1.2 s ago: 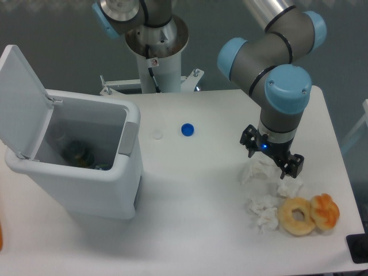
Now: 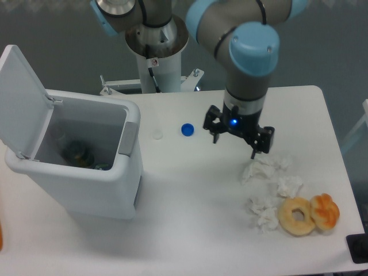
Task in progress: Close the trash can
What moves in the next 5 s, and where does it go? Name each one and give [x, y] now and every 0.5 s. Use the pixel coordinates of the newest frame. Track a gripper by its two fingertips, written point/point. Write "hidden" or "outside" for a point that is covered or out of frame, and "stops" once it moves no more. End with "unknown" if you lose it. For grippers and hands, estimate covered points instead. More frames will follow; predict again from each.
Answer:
white trash can lid: [20, 104] [20, 104] [20, 104] [20, 104] [20, 104] [20, 104] [20, 105] [21, 106] [24, 108] [31, 111] [42, 116]
gripper: [254, 154]/[219, 140] [218, 139]/[176, 130] [170, 104]/[121, 95] [100, 87]/[46, 71] [40, 80]/outside [28, 88]/outside [36, 93]/outside [39, 98]/outside [45, 100]/outside [73, 109]/[22, 95] [91, 114]/[40, 101]

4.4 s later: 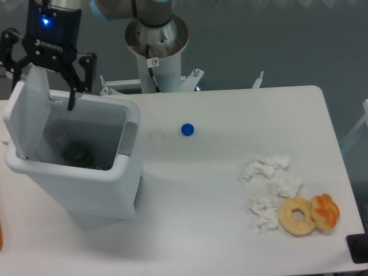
white trash can lid: [29, 110] [39, 115] [50, 120] [60, 124] [68, 128] [70, 130] [71, 131] stops
gripper: [69, 108]/[17, 93] [88, 112]/[37, 98] [108, 124]/[60, 115] [132, 133]/[85, 125] [141, 142]/[96, 134] [144, 143]/[101, 135] [149, 143]/[105, 135] [150, 148]/[108, 140] [151, 150]/[109, 142] [154, 149]/[112, 142] [206, 147]/[163, 142]

